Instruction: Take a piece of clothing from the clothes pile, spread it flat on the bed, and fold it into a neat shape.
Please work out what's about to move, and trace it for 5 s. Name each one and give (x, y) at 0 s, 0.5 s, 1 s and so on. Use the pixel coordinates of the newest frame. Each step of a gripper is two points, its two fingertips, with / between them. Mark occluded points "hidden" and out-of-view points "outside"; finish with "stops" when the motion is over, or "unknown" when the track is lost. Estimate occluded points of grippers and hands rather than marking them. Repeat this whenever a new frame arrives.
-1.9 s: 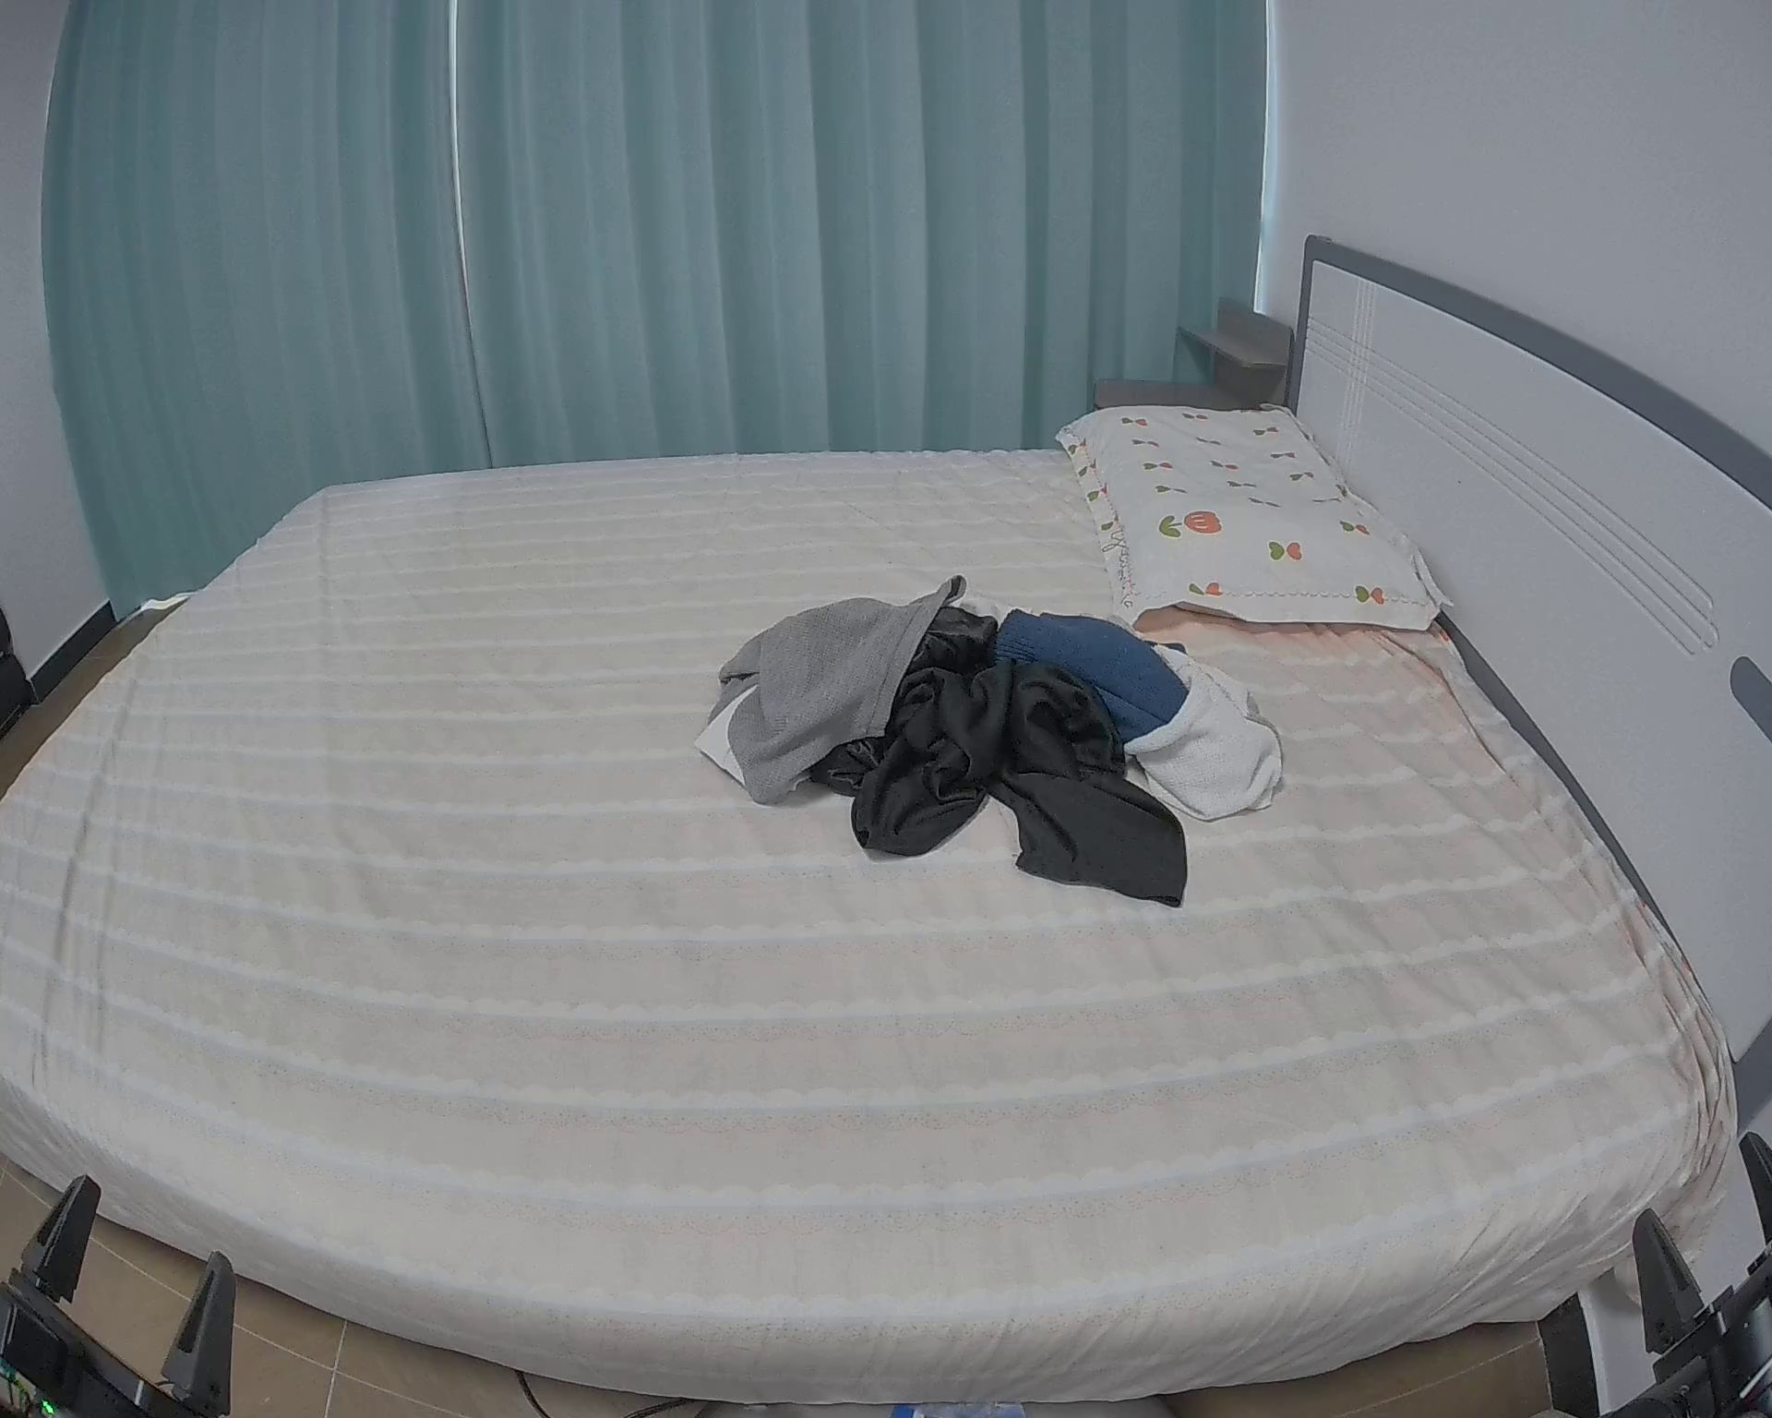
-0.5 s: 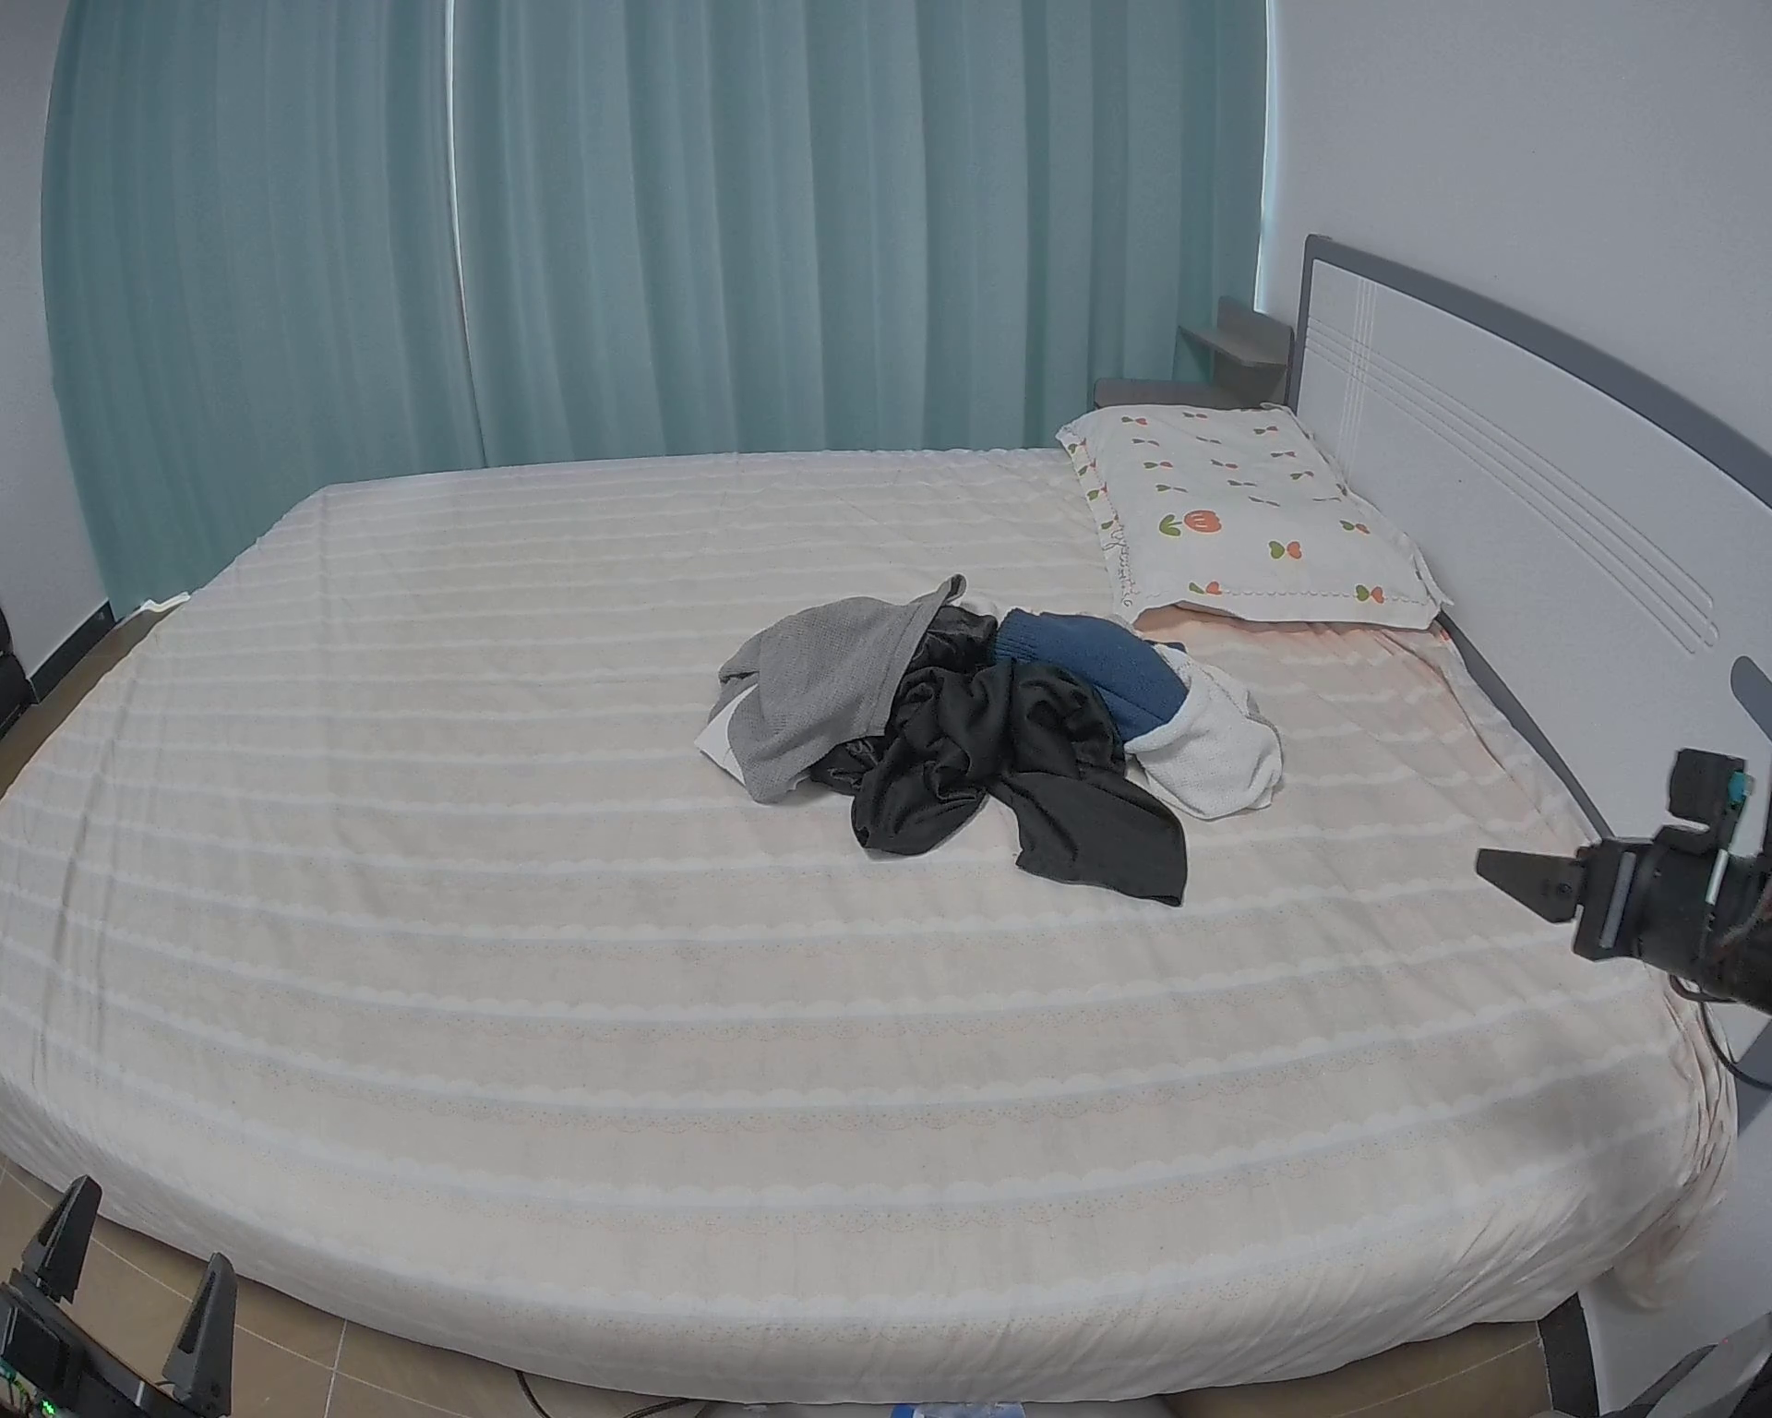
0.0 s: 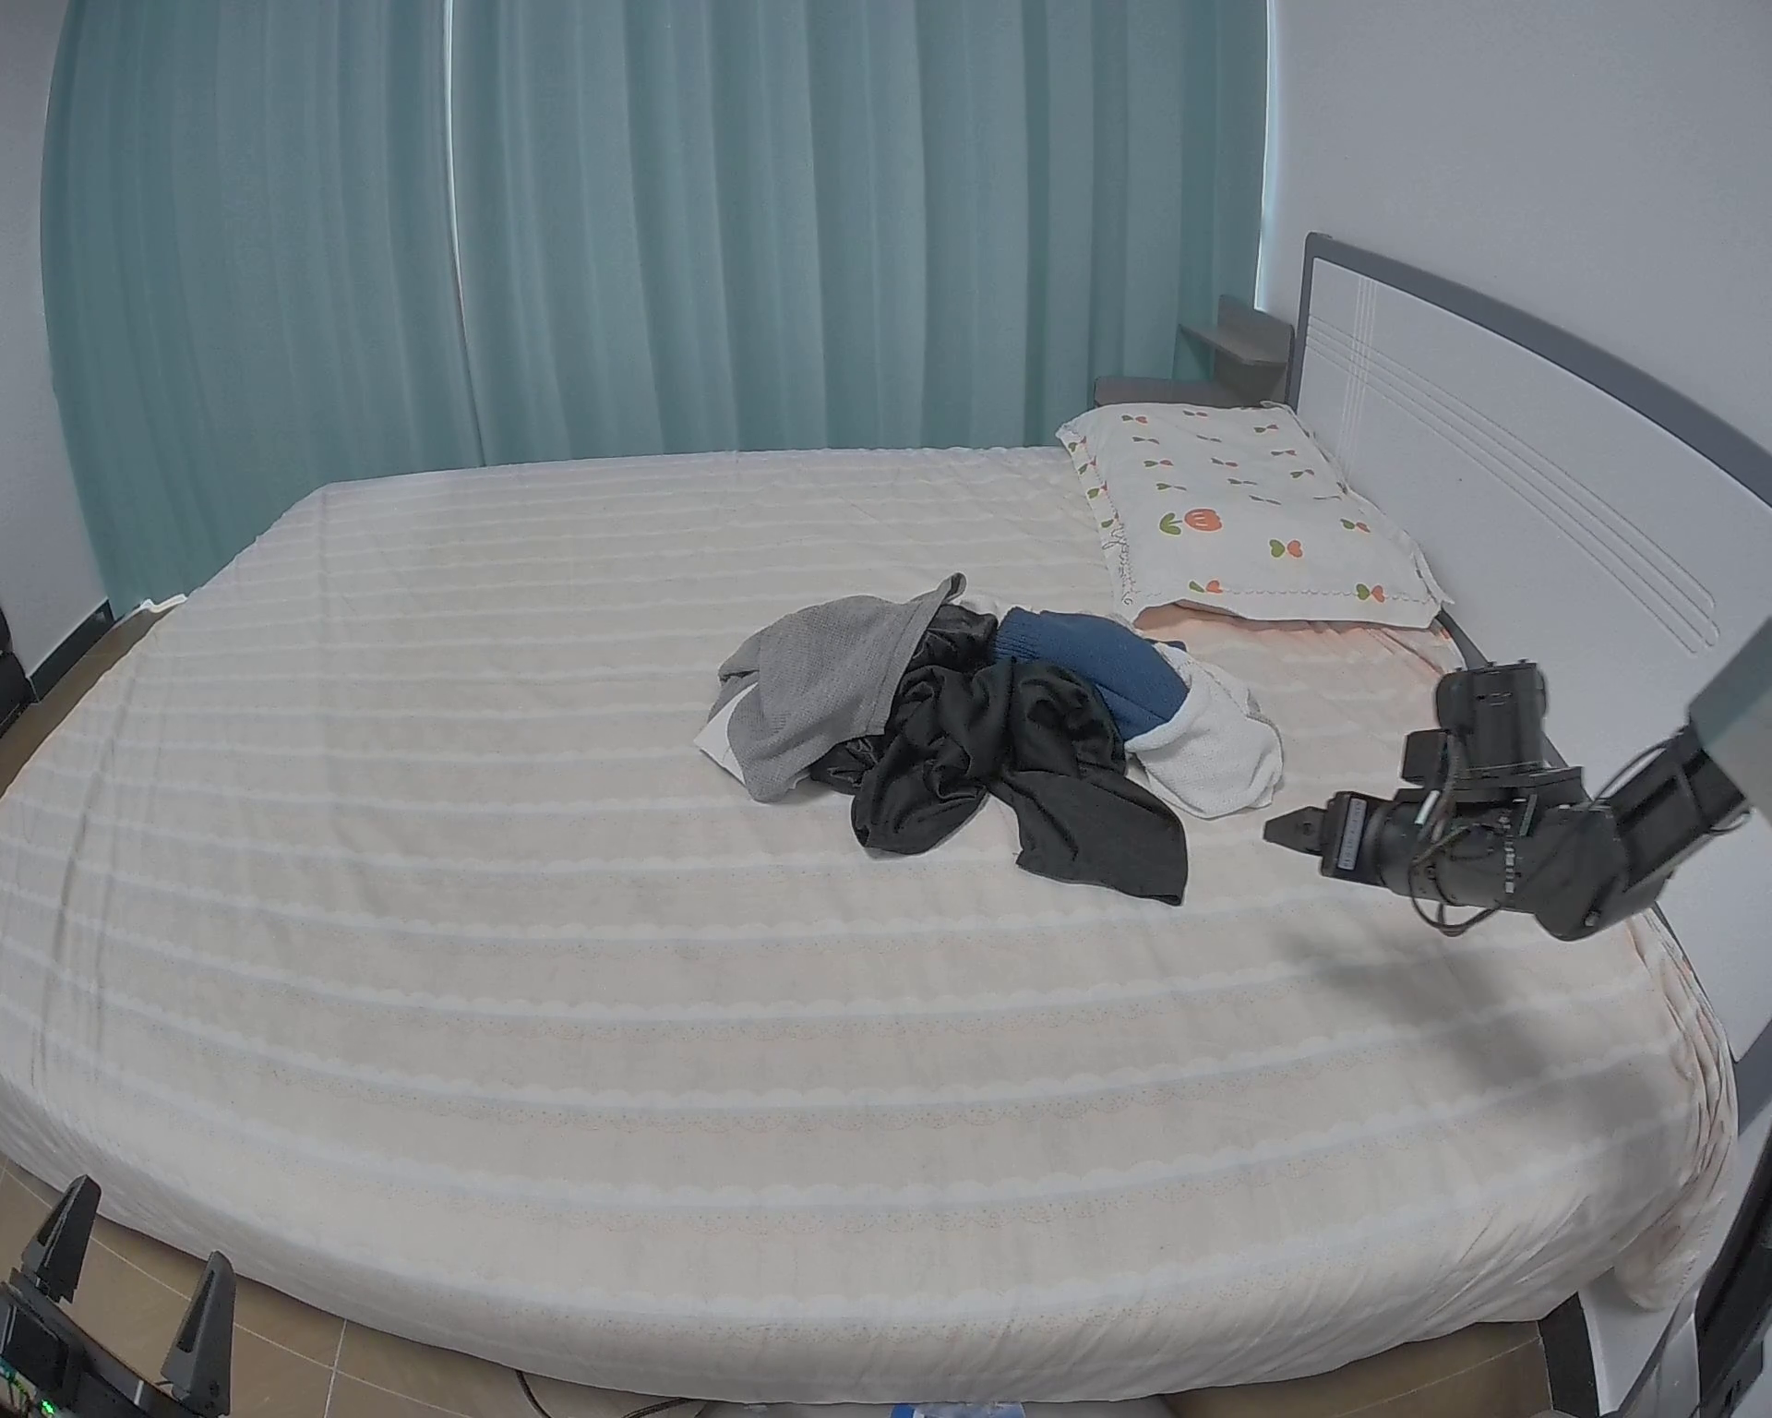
black T-shirt: (1013, 770) (1013, 770) (1013, 770) (1013, 772) (1013, 778) (1082, 780) (1150, 782) (1218, 784) (1214, 786) (1210, 789) (1199, 764)
robot's left gripper: (97, 1184)/(222, 1258) (96, 1184)/(221, 1258) (96, 1184)/(221, 1257) (96, 1184)/(221, 1257) (95, 1183)/(221, 1258) (14, 1092)/(126, 1183) (108, 884)/(226, 957) (495, 956)/(642, 1015) (734, 966)/(878, 1006) (840, 942)/(967, 983) (879, 925)/(1002, 959)
robot's right gripper: (1257, 820)/(1358, 845) (1138, 847)/(1230, 882) (1086, 820)/(1179, 854) (1130, 853)/(1136, 855) (1156, 875)/(1161, 879) (1250, 754)/(1255, 759) (1368, 489)/(1371, 497) (1413, 436)/(1415, 445) (1395, 460)/(1398, 469) (1381, 437)/(1385, 446) (1351, 373)/(1355, 382)

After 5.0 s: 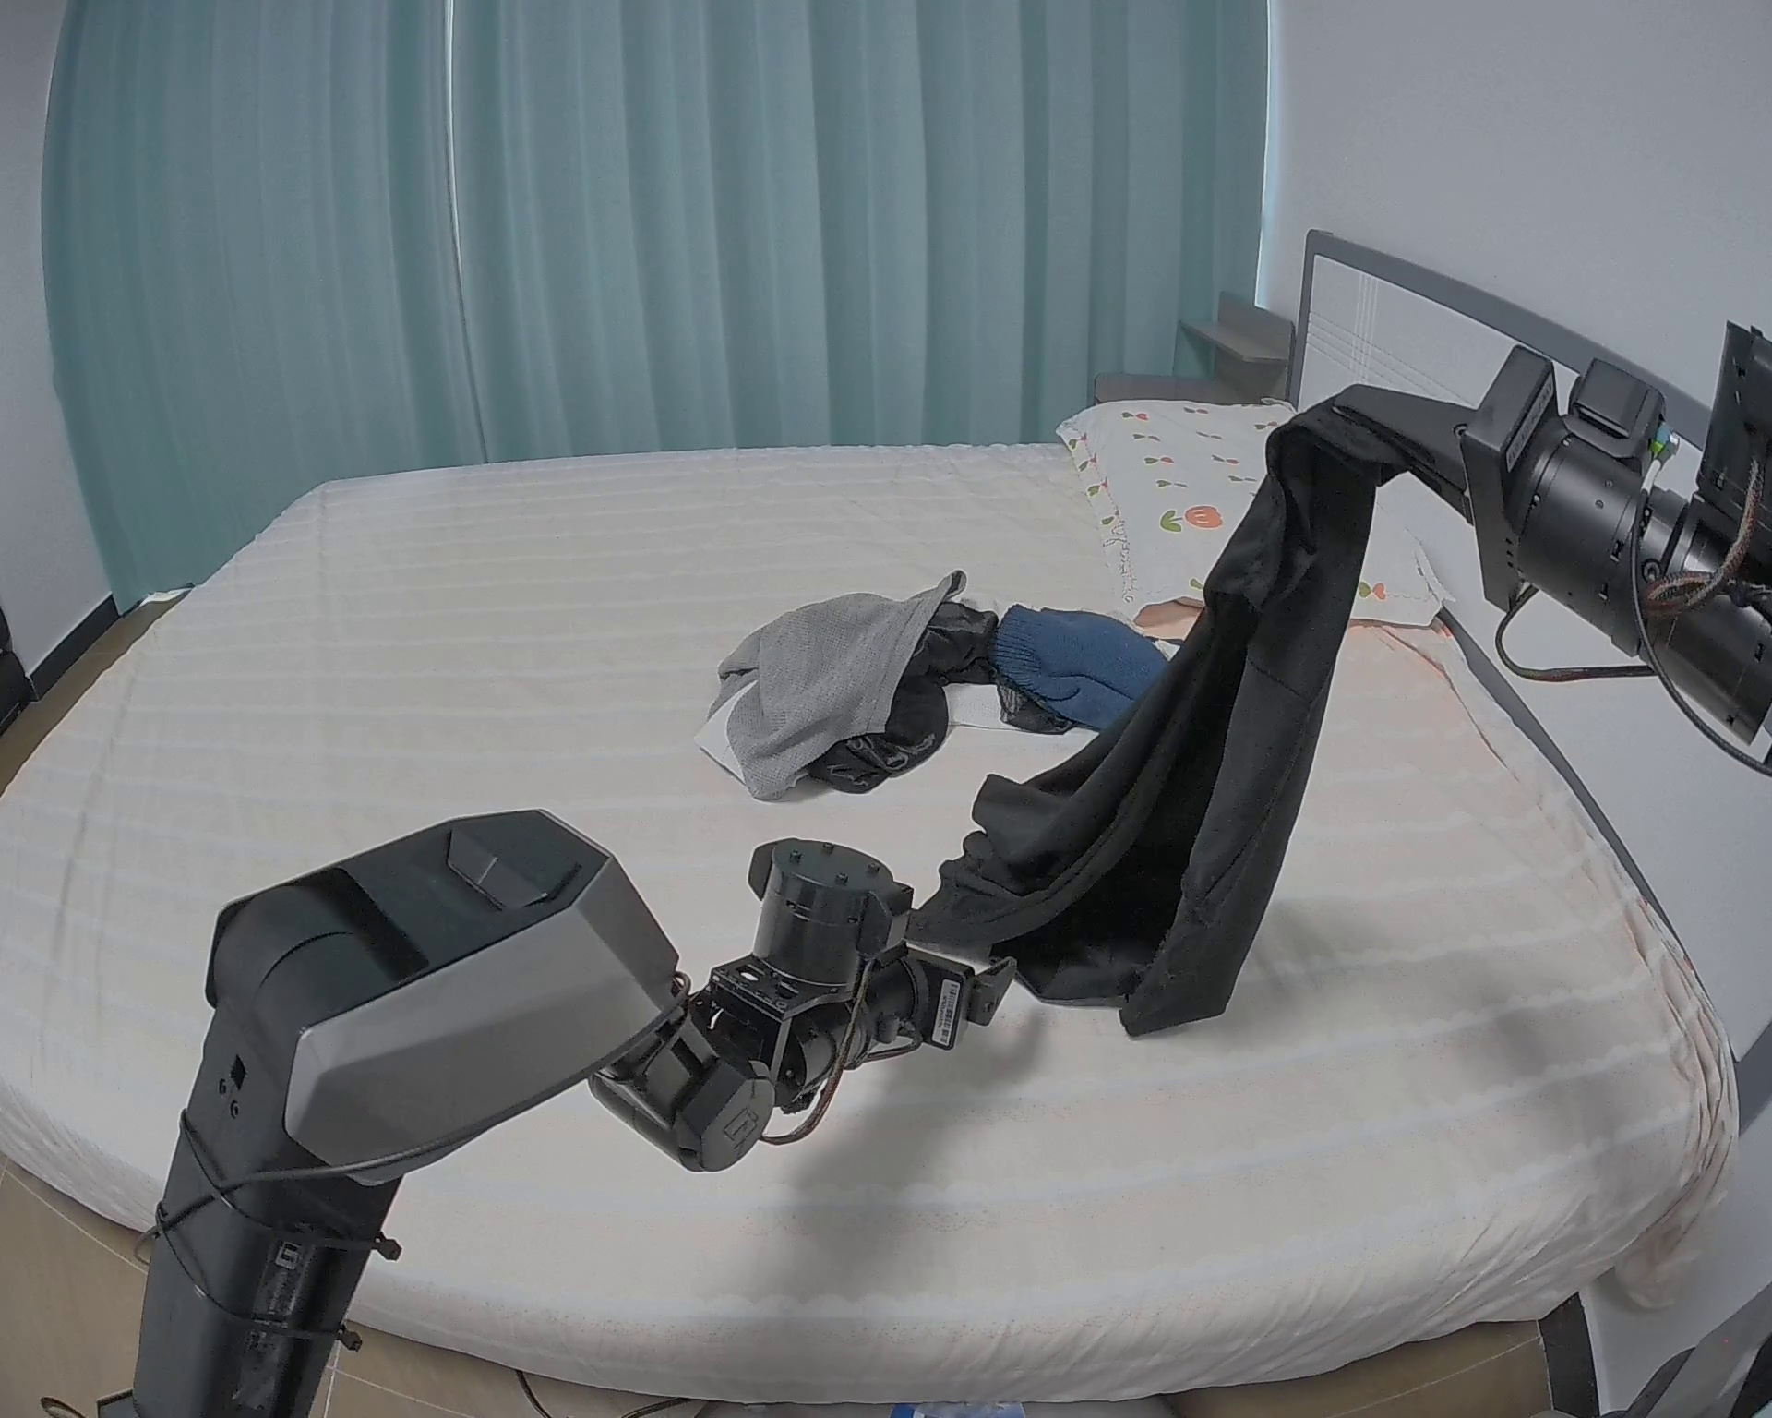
black T-shirt: (1199, 764) (1182, 759) (1177, 799) (1171, 839) (1082, 865) (1027, 919) (1015, 912) (1012, 907) (1013, 906) (1017, 917) (1035, 929)
robot's left gripper: (879, 925)/(1002, 959) (894, 910)/(1005, 926) (901, 923)/(908, 922) (771, 733)/(779, 731) (675, 700)/(683, 696) (688, 879)/(695, 876) (686, 939)/(693, 935) (673, 913)/(680, 909) (655, 883)/(661, 878) (641, 862)/(647, 858) (627, 850)/(634, 846)
robot's right gripper: (1351, 373)/(1355, 382) (1332, 349)/(1335, 358) (1354, 418)/(1357, 427) (1349, 429)/(1352, 436) (1325, 553)/(1329, 560) (1282, 781)/(1286, 787) (1268, 818)/(1272, 823) (1280, 826)/(1285, 831) (1283, 788)/(1288, 793) (1288, 776)/(1292, 782) (1296, 754)/(1300, 760)

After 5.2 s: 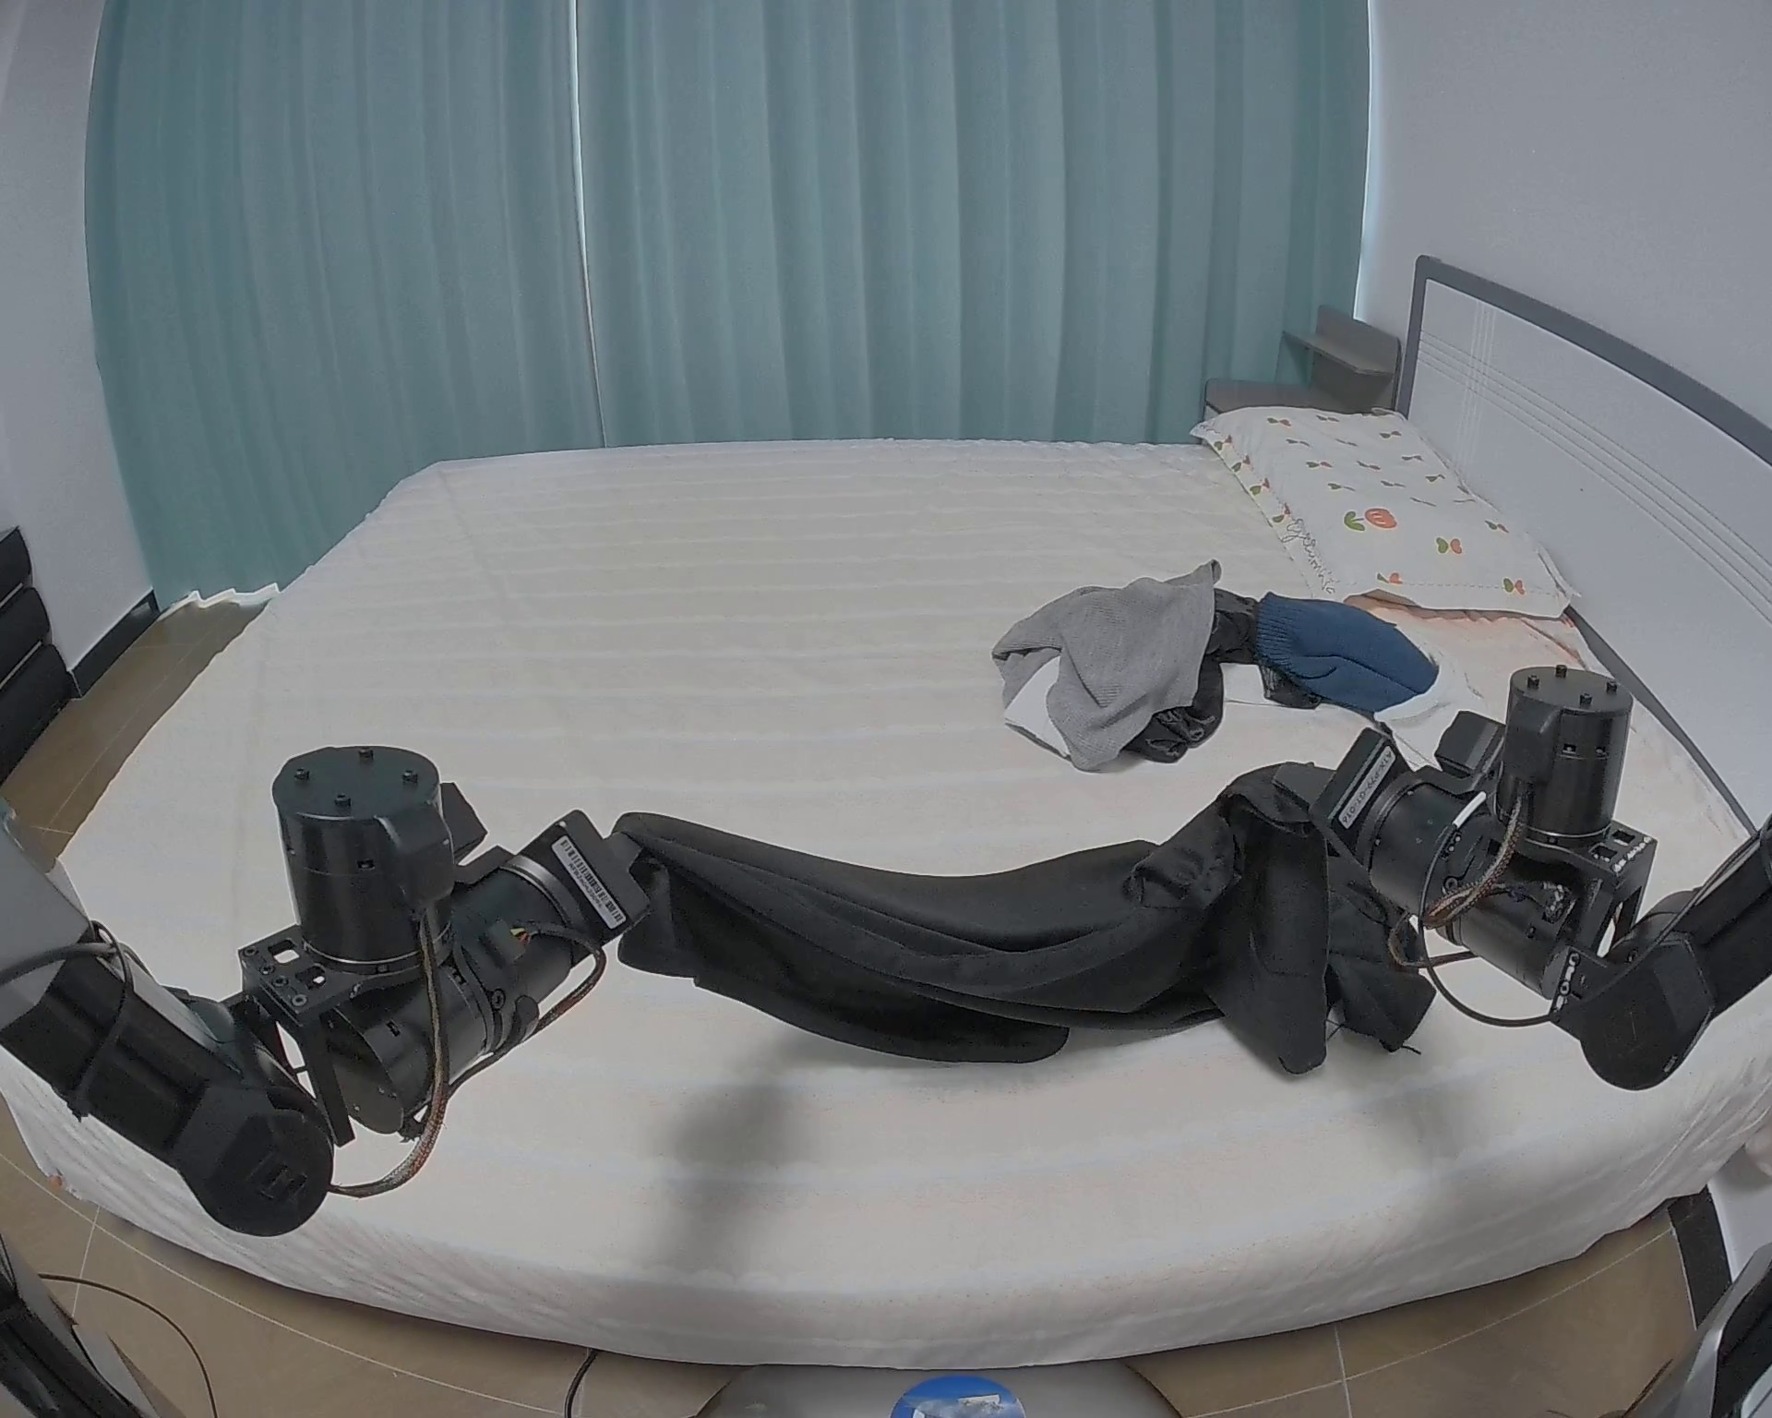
black T-shirt: (1047, 933) (1056, 940) (1044, 955) (1023, 962) (1002, 969) (1018, 842) (1068, 735) (1051, 841) (1021, 964) (1007, 1036) (1006, 1053)
robot's left gripper: (622, 846)/(628, 842) (600, 837)/(607, 833) (586, 835)/(592, 830) (568, 889)/(575, 885) (523, 913)/(531, 910) (431, 785)/(438, 780) (421, 530)/(429, 522) (575, 585)/(583, 579) (659, 693)/(665, 689) (691, 782)/(697, 778) (668, 836)/(750, 789)
robot's right gripper: (1285, 762)/(1290, 767) (1229, 723)/(1234, 728) (1269, 693)/(1274, 698) (1347, 774)/(1351, 779) (1444, 780)/(1448, 785) (1660, 498)/(1660, 508) (1654, 179)/(1657, 189) (1432, 313)/(1437, 321) (1331, 510)/(1335, 516) (1276, 684)/(1280, 689) (1226, 729)/(1282, 792)

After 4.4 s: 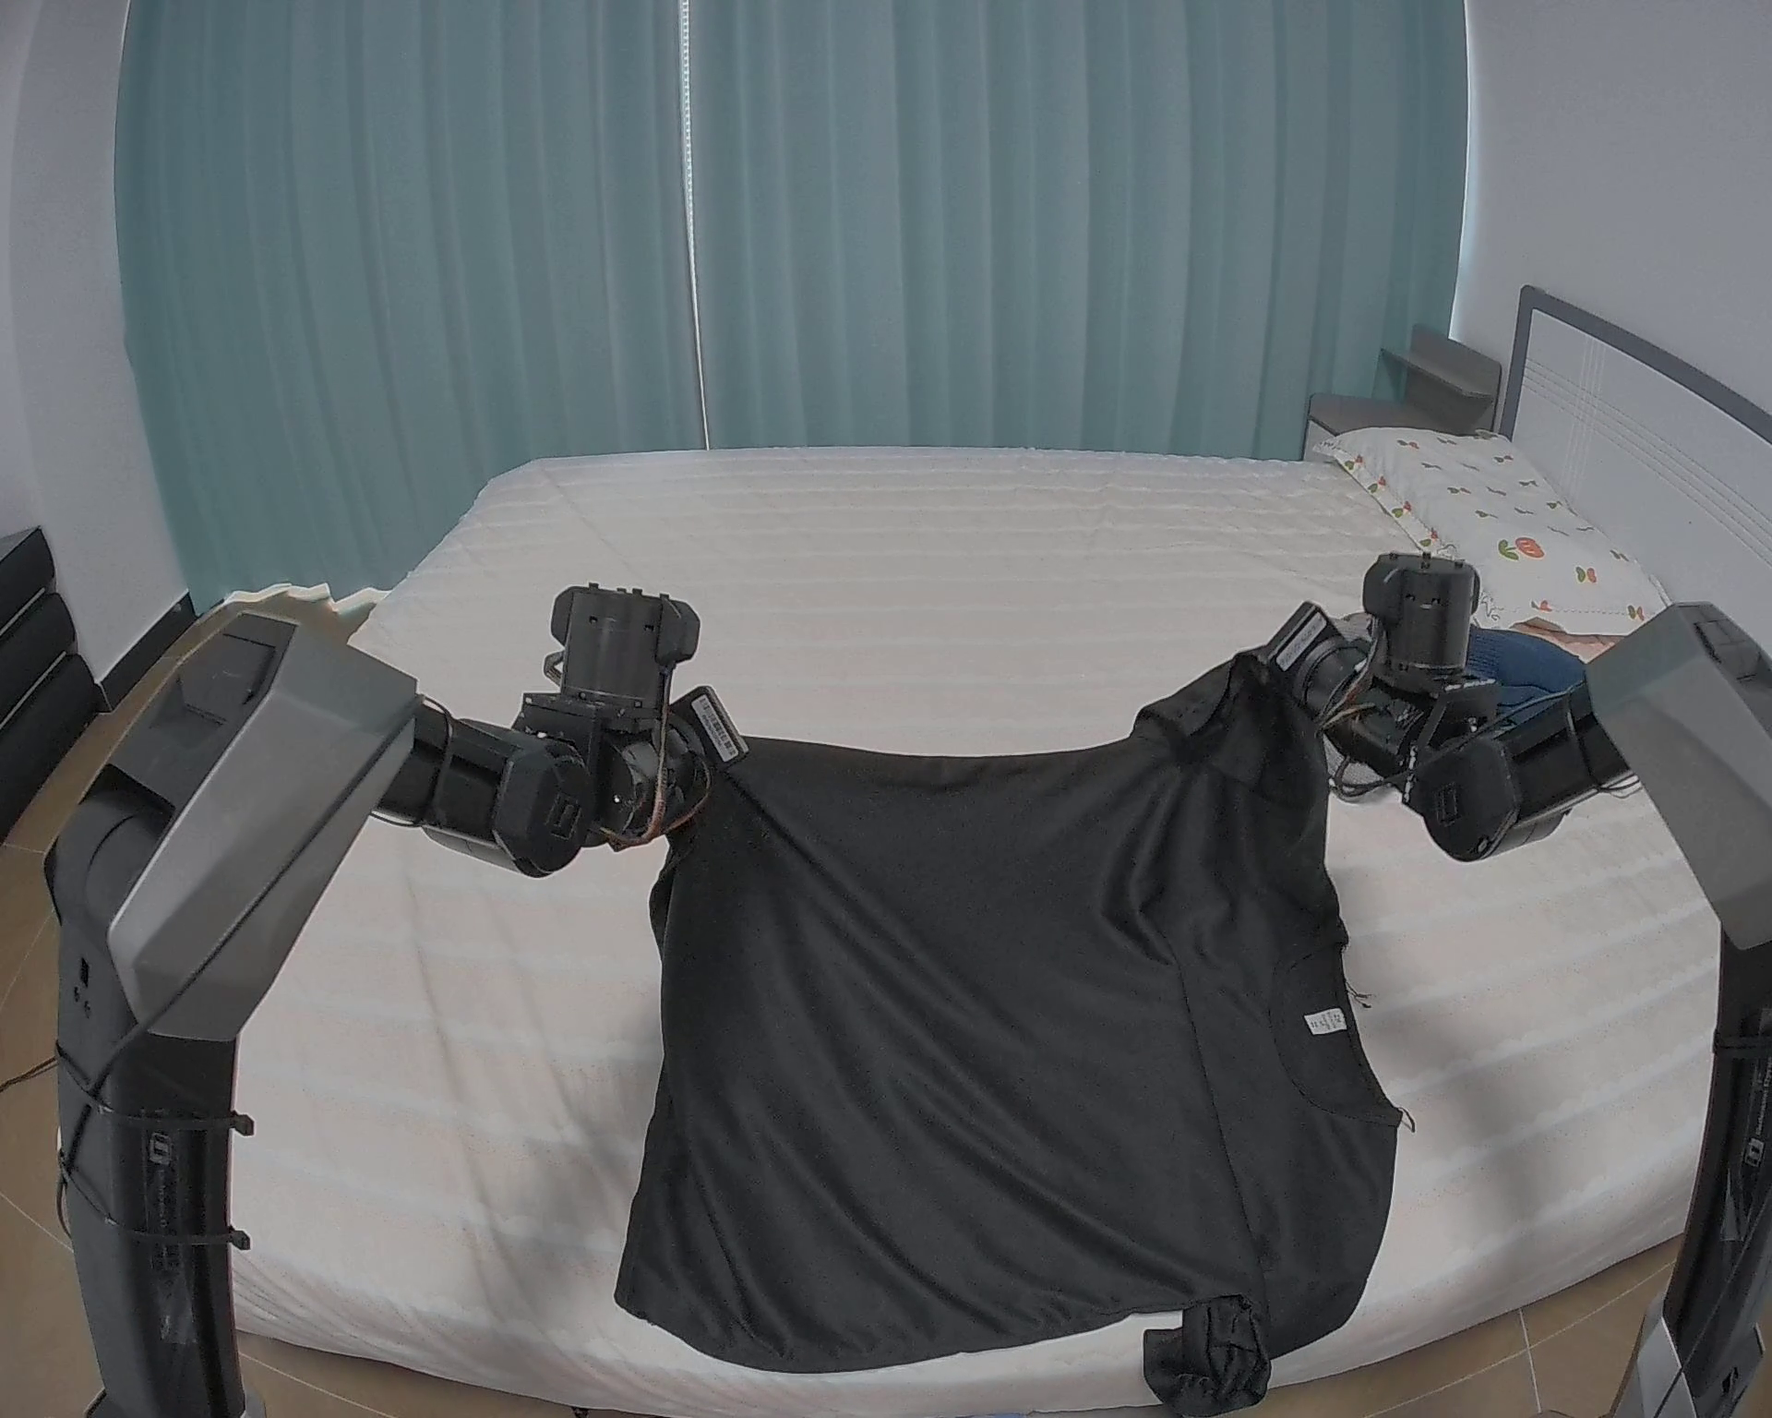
black T-shirt: (1008, 1033) (1006, 1050) (1004, 1066) (1002, 1083) (1002, 1083) (1002, 1083) (1002, 1083) (1001, 1081) (998, 1072) stops
robot's left gripper: (687, 765)/(692, 762) (687, 821)/(732, 795) (621, 854)/(715, 796) (580, 871)/(666, 803) (639, 873)/(708, 805) (630, 760)/(634, 756) (622, 813)/(654, 782) (672, 880)/(747, 815) (661, 806)/(667, 801) (645, 766)/(651, 761) (604, 798)/(687, 734)
robot's right gripper: (1281, 660)/(1285, 665) (1242, 737)/(1273, 772) (1254, 756)/(1314, 835) (1281, 817)/(1325, 904) (1292, 837)/(1323, 935) (1296, 811)/(1325, 909) (1264, 785)/(1295, 883) (1253, 791)/(1285, 889) (1225, 794)/(1260, 888) (1159, 780)/(1199, 874) (1121, 786)/(1165, 878)

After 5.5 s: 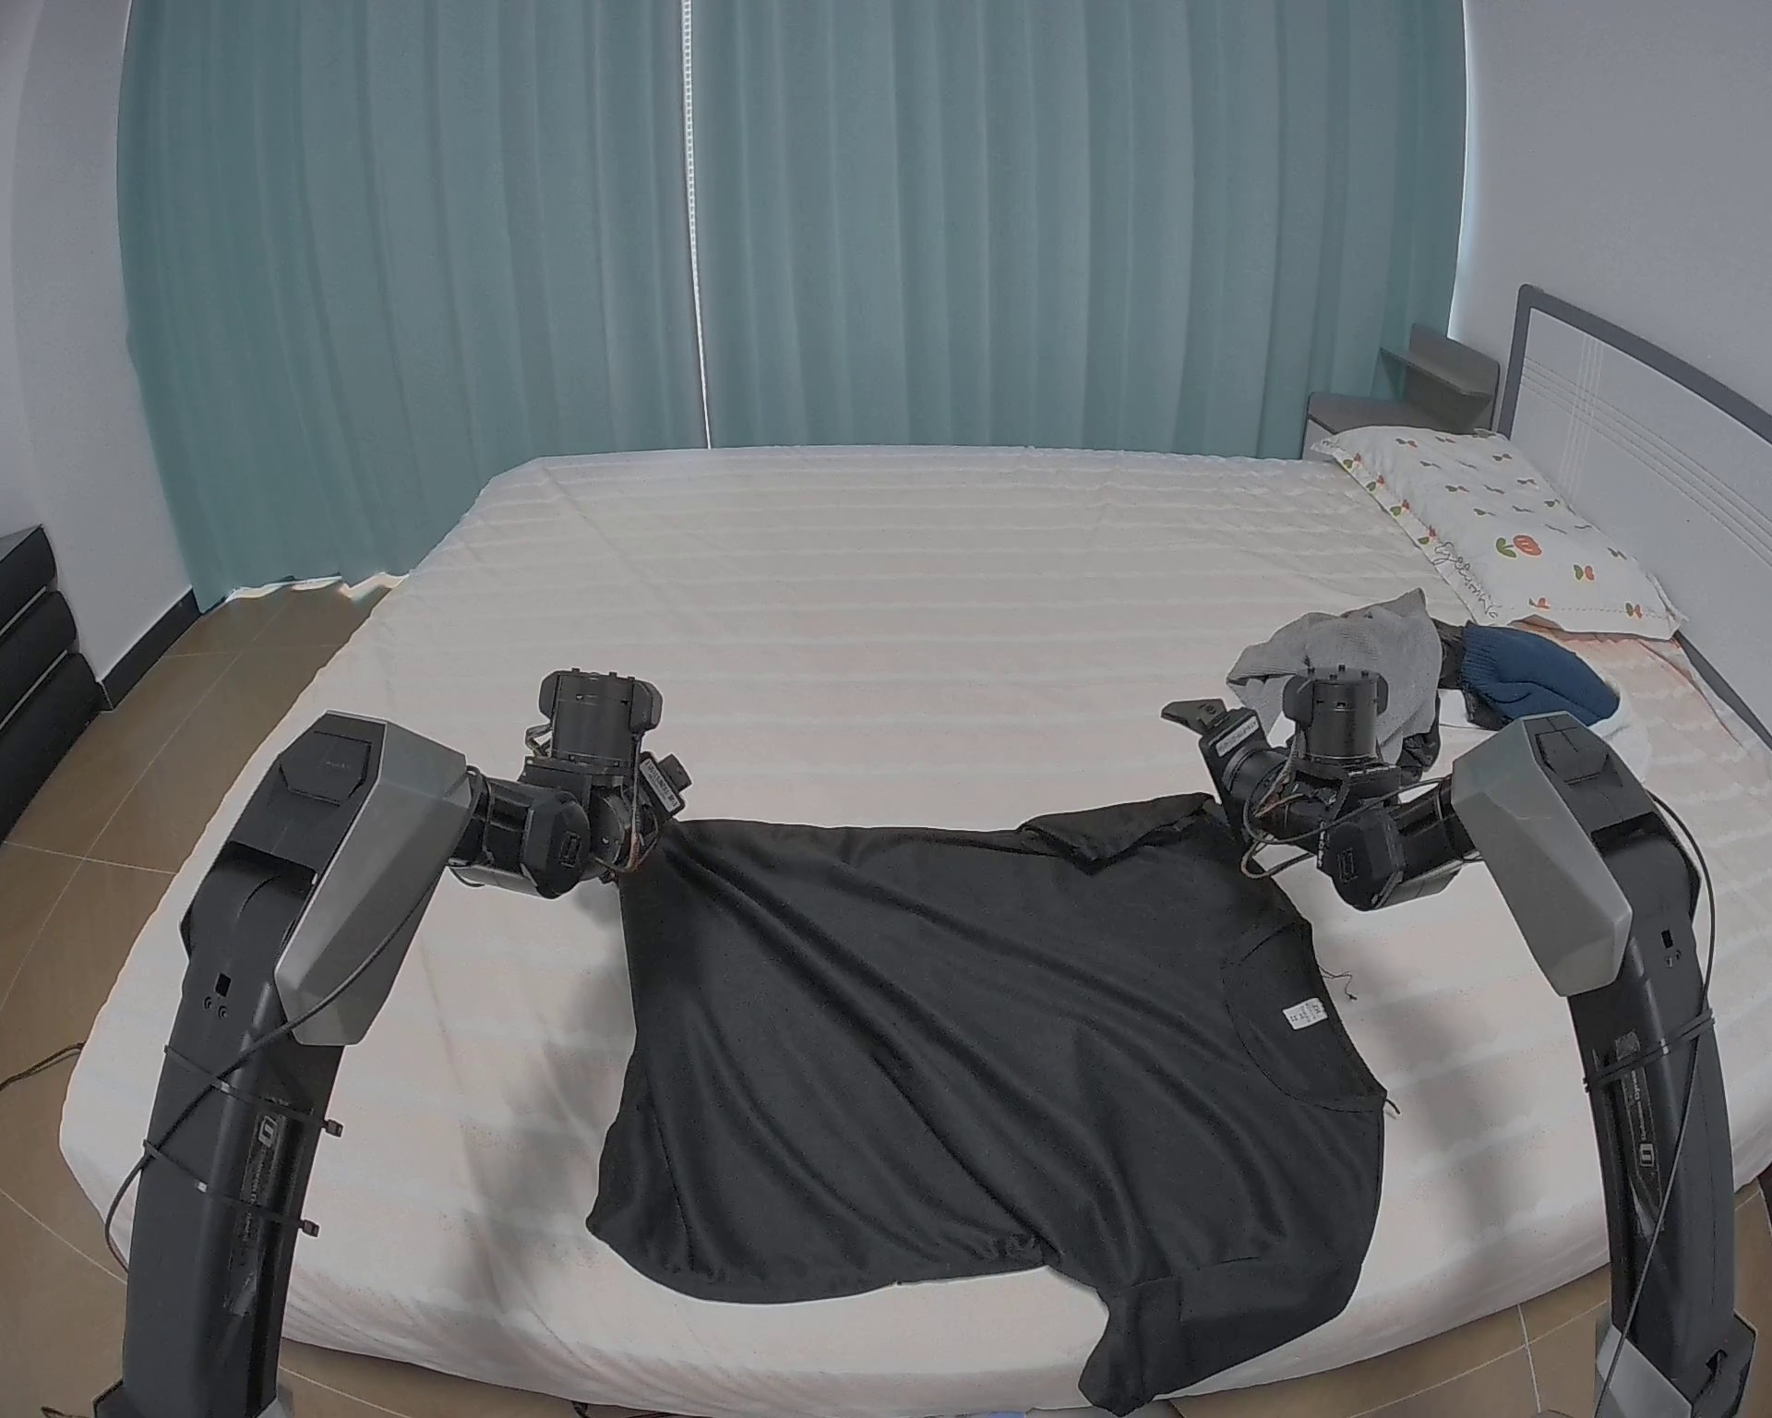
black T-shirt: (991, 1061) (991, 1061) (991, 1061) (991, 1061) (991, 1061) (991, 1061) (991, 1061) (988, 1027) (988, 995) (965, 993) (935, 997)
robot's left gripper: (580, 846)/(669, 784) (549, 862)/(638, 797) (558, 943)/(643, 867) (592, 974)/(672, 889) (587, 973)/(666, 888) (571, 1004)/(651, 919) (550, 1062)/(633, 976) (540, 1133)/(622, 1047) (553, 1153)/(628, 1060) (547, 1160)/(626, 1071) (513, 1160)/(600, 1080)
robot's right gripper: (1189, 695)/(1223, 785) (1216, 726)/(1251, 820) (1104, 782)/(1154, 881) (1064, 762)/(1118, 853) (1109, 634)/(1155, 720) (1131, 750)/(1190, 833) (1210, 862)/(1275, 948) (1276, 934)/(1334, 1021) (1275, 956)/(1335, 1042) (1275, 975)/(1339, 1056) (1274, 986)/(1340, 1065)

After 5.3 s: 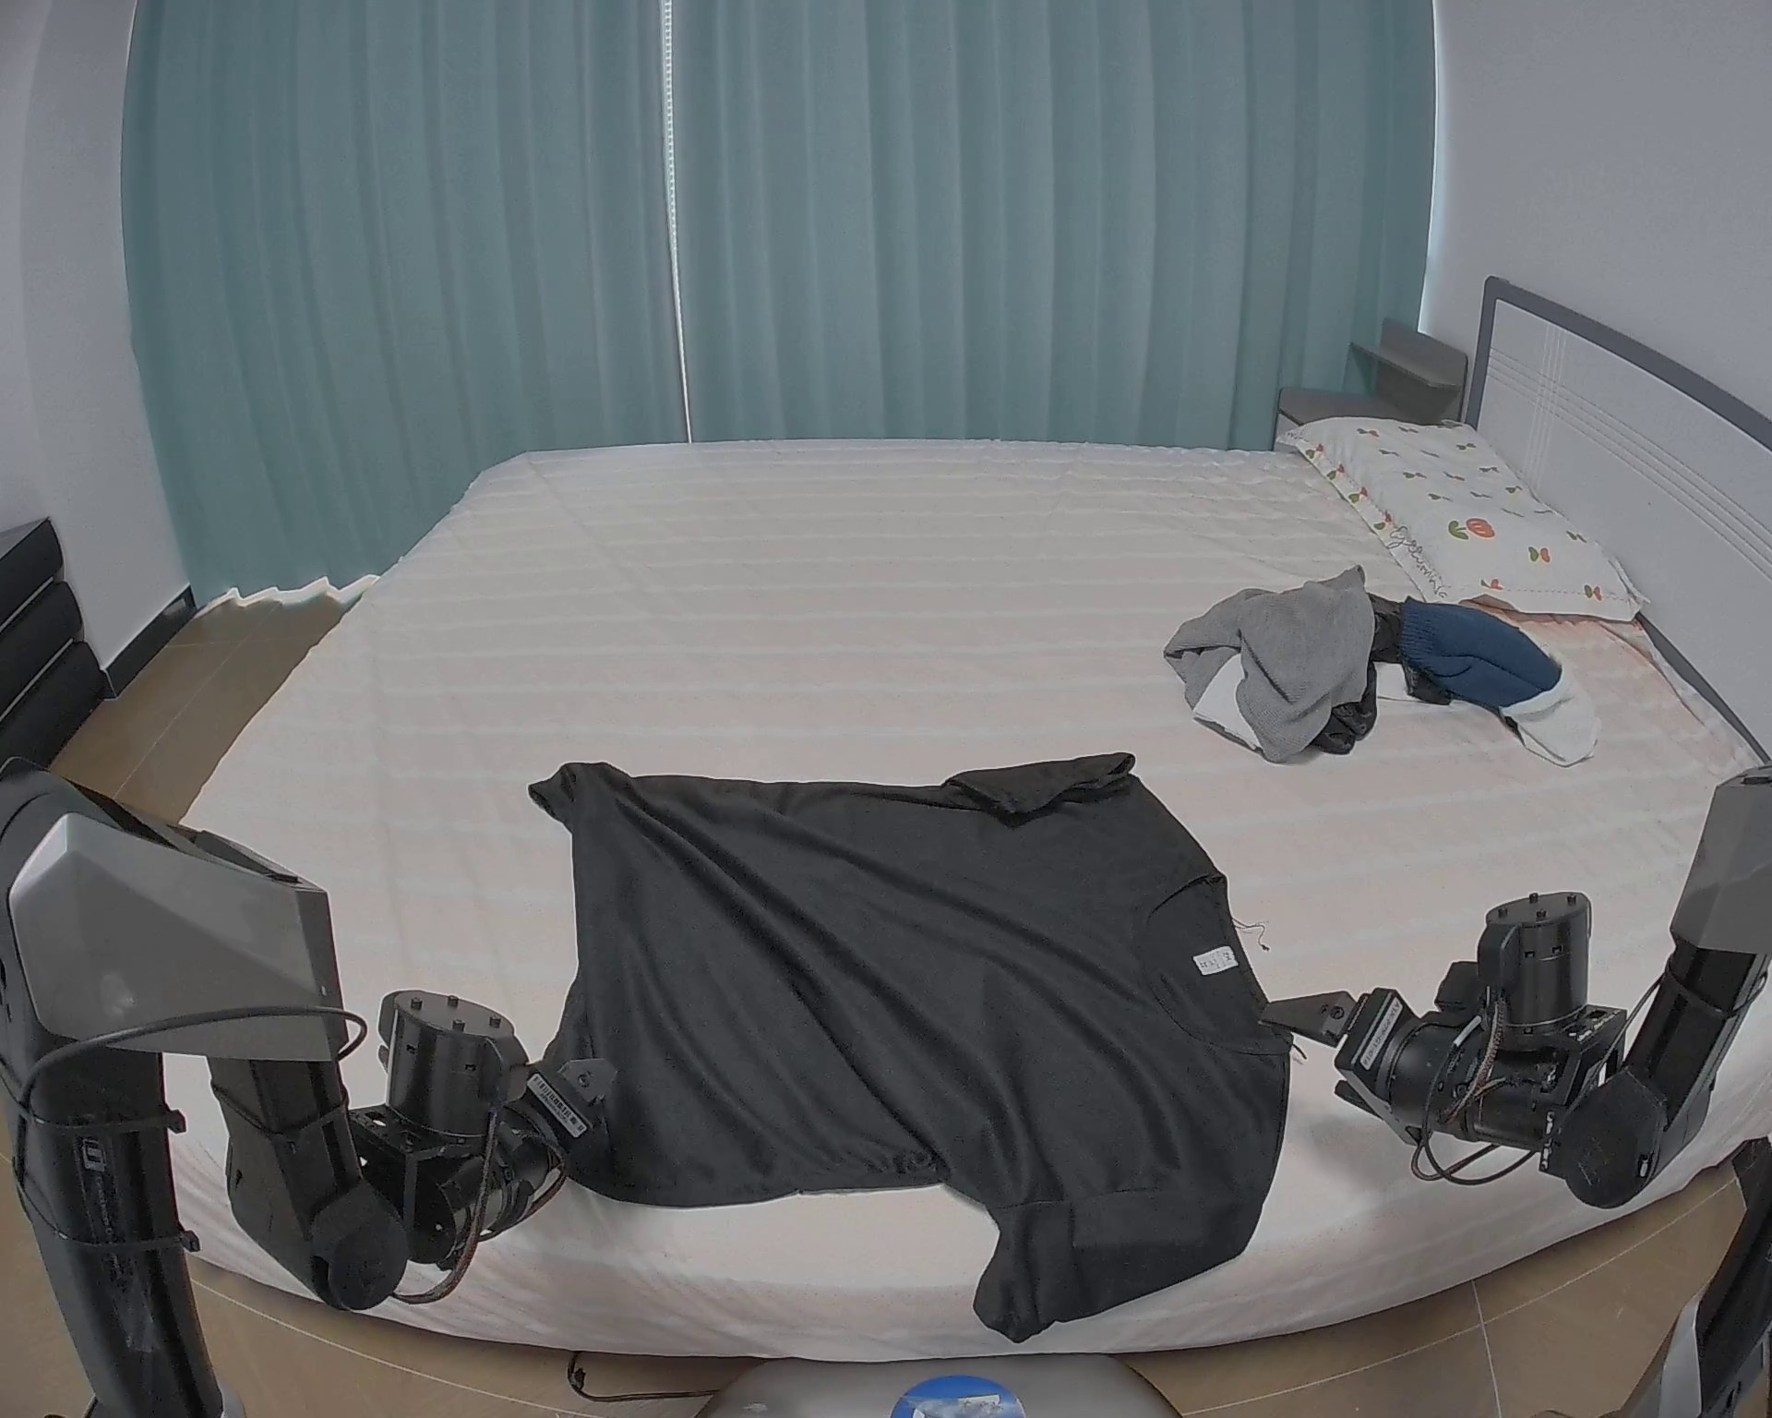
black T-shirt: (919, 1000) (917, 1000) (912, 999) (908, 997) (907, 1013) (906, 1030) (905, 1044) (905, 1044) (946, 1046) (970, 1074) (982, 1112)
robot's left gripper: (528, 1141)/(597, 1076) (537, 1130)/(542, 1125) (497, 1145)/(503, 1141) (481, 1140)/(487, 1137) (441, 1158)/(447, 1156) (424, 1188)/(438, 1185) (392, 1177)/(505, 1144) (384, 1126)/(490, 1080) (378, 1113)/(480, 1060) (391, 1106)/(494, 1052) (426, 1064)/(528, 1007)
robot's right gripper: (1272, 1007)/(1342, 1078) (1254, 1075)/(1332, 1133) (1196, 1105)/(1275, 1158) (1249, 1153)/(1254, 1156) (1321, 1199)/(1326, 1199) (1346, 1194)/(1351, 1194) (1295, 1137)/(1387, 1160) (1308, 1079)/(1393, 1116) (1316, 1042)/(1396, 1088) (1321, 1014)/(1398, 1065) (1317, 1017)/(1394, 1069)

